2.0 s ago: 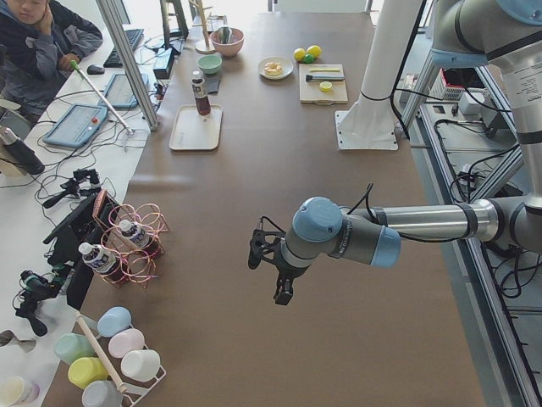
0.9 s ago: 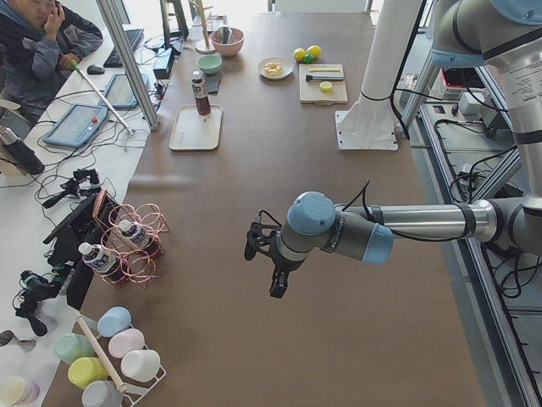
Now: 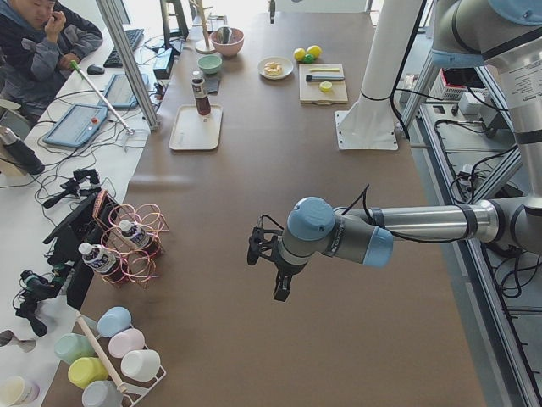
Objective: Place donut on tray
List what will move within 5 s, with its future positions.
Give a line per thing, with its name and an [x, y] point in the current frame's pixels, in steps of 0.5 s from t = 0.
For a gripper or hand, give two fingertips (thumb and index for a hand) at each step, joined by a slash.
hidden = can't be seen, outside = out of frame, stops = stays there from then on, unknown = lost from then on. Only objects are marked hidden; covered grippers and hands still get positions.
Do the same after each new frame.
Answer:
round cream plate: [275, 68] [275, 68] [275, 68] [275, 68] [275, 68] [274, 68] [269, 69] [263, 71] [261, 77] [262, 84] [271, 96]
golden twisted donut: [273, 68] [273, 68] [273, 68] [273, 68] [272, 68] [271, 68] [266, 70] [261, 72] [260, 78] [258, 82] hidden
hand on the left: [54, 18]/[55, 13] [31, 14]/[37, 6] [46, 28]/[53, 26] [64, 44]/[71, 47] [73, 51]/[81, 56] [74, 50]/[82, 54] [72, 48]/[81, 53] stops
robot's left gripper: [277, 293]/[282, 263] [277, 292]/[282, 262] [275, 290]/[281, 260] [275, 291]/[281, 261] [276, 291]/[281, 261] [275, 291]/[281, 260] [274, 285]/[277, 255] [261, 248]/[265, 222] [255, 193]/[257, 171] [265, 156]/[263, 136] [273, 131]/[270, 113]
robot's right gripper: [275, 22]/[275, 17] [274, 44]/[274, 38] [274, 56]/[275, 50] [276, 59]/[276, 54] [277, 61]/[277, 57] [277, 60]/[277, 60] [274, 59]/[274, 59] [267, 63]/[267, 63] [266, 65]/[266, 65] [270, 78]/[270, 78] [279, 85]/[279, 85]

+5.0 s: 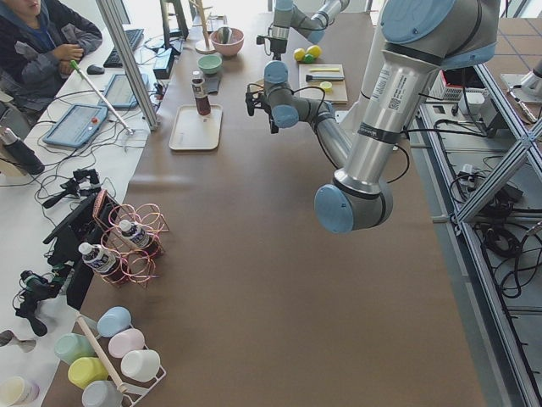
round cream plate: [271, 96] [276, 102] [277, 104] [275, 105] [271, 104] [270, 105] [268, 107] [254, 112] [214, 124] [195, 127] [189, 126]
golden twisted donut: hidden [275, 104] [274, 105] [273, 105] [270, 104] [268, 105] [266, 107] [253, 112] [213, 123] [194, 126] [188, 126]
hand on the left: [75, 46]/[83, 53] [75, 46]/[83, 53] [75, 46]/[83, 53] [75, 46]/[83, 53] [75, 46]/[83, 53] [75, 46]/[83, 53] [75, 46]/[83, 53] [75, 46]/[83, 53] [75, 46]/[83, 53] [74, 46]/[82, 53] [61, 37]/[67, 43]
robot's left gripper: [272, 132]/[270, 114] [274, 124]/[272, 107] [277, 123]/[274, 108] [278, 124]/[275, 111] [278, 122]/[277, 113] [278, 118]/[277, 117] [277, 118]/[277, 117] [269, 125]/[269, 124] [225, 136]/[225, 135] [205, 138]/[204, 138] [205, 136]/[205, 135]
robot's right gripper: [279, 85]/[279, 84] [286, 91]/[286, 90] [287, 95]/[287, 94] [285, 94]/[285, 94] [283, 94]/[283, 94] [283, 94]/[283, 94] [282, 94]/[283, 92] [272, 84]/[277, 80] [271, 73]/[275, 67] [274, 62]/[276, 55] [274, 58]/[275, 50]

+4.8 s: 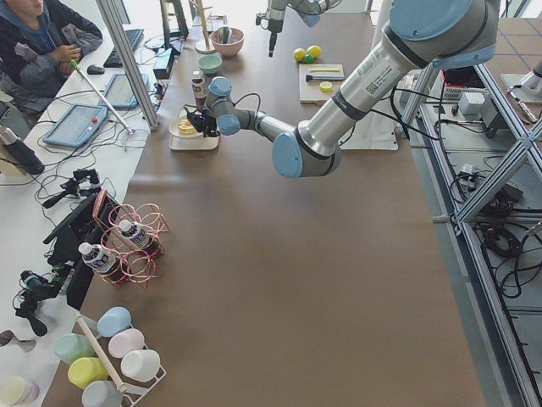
hand on the left: [73, 46]/[80, 53] [39, 23]/[44, 26] [33, 20]/[39, 19] [29, 18]/[37, 15] [28, 18]/[36, 13] [28, 20]/[36, 14] [28, 21]/[36, 16] [27, 22]/[36, 19] [36, 30]/[44, 31] [54, 45]/[62, 52] [72, 60]/[79, 73]
robot's left gripper: [205, 137]/[204, 136] [206, 135]/[205, 134] [206, 135]/[206, 134] [210, 140]/[204, 132] [219, 130]/[209, 114] [231, 145]/[228, 127] [233, 195]/[242, 174] [249, 250]/[264, 227] [262, 270]/[275, 244] [263, 274]/[276, 247] [264, 276]/[276, 248]
robot's right gripper: [275, 58]/[276, 51] [274, 57]/[275, 50] [274, 57]/[275, 50] [274, 57]/[275, 50] [271, 51]/[272, 44] [266, 40]/[266, 34] [264, 27]/[264, 21] [265, 11]/[264, 4] [266, 8]/outside stops

